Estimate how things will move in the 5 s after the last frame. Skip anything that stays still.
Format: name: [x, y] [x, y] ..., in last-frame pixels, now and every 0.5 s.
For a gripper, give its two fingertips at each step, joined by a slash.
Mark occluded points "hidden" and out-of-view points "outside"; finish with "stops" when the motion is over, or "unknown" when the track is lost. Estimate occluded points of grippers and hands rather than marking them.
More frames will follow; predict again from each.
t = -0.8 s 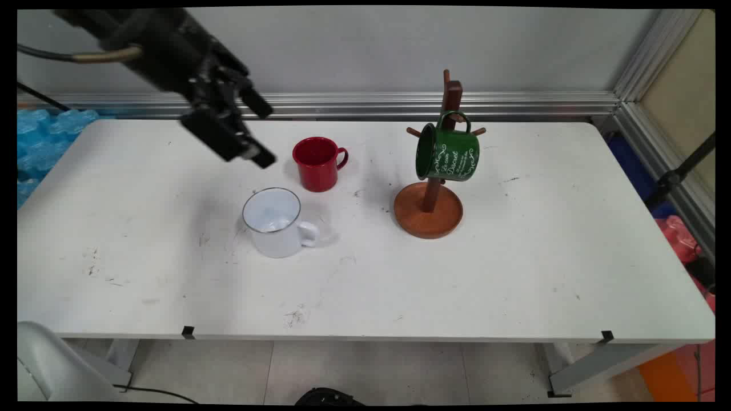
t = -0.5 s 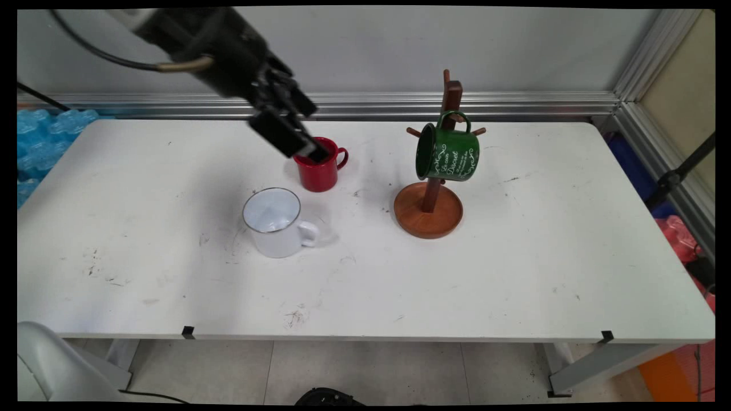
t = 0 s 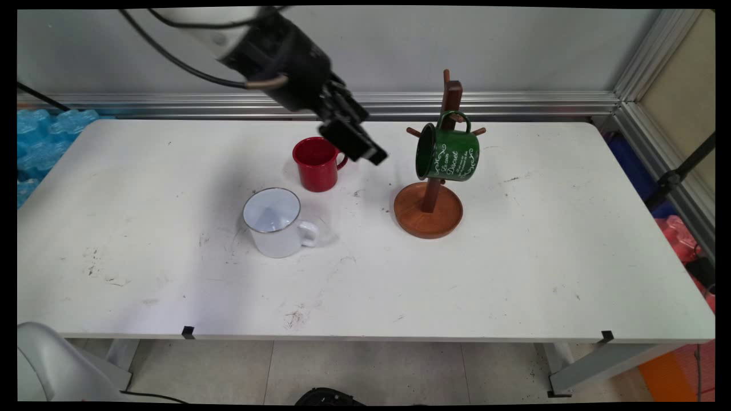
green mug with white lettering: [448, 151] [448, 151] [448, 151] [448, 151] [448, 149] [450, 148] [457, 148] [475, 149] [476, 159] [453, 170] [404, 182]
black robot gripper: [382, 160]/[365, 118] [422, 171]/[404, 132] [441, 175]/[425, 139] [458, 179]/[445, 146] [458, 173]/[451, 155] [460, 169]/[456, 161] [466, 169]/[462, 161] [480, 170]/[476, 162] [480, 181]/[478, 173] [455, 193]/[453, 184] [403, 207]/[401, 197]

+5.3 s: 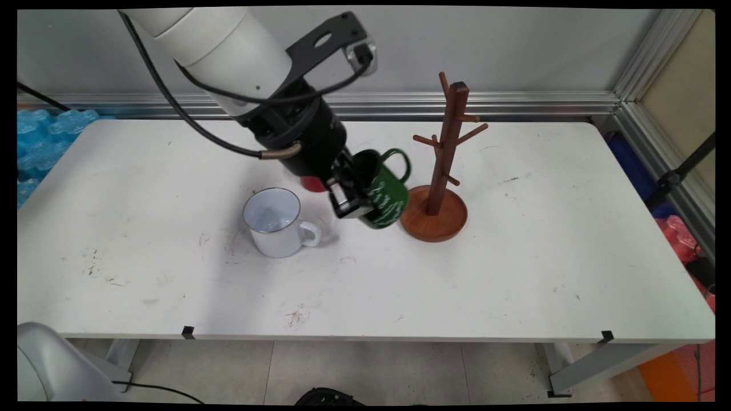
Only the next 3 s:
green mug with white lettering: [378, 188] [356, 207] [333, 226] [324, 246] [320, 259] [323, 266] [322, 269]
black robot gripper: [375, 215]/[373, 204] [351, 232]/[350, 222] [326, 250]/[326, 240] [317, 271]/[317, 259] [312, 284]/[313, 272] [314, 289]/[315, 279] [313, 304]/[317, 267]

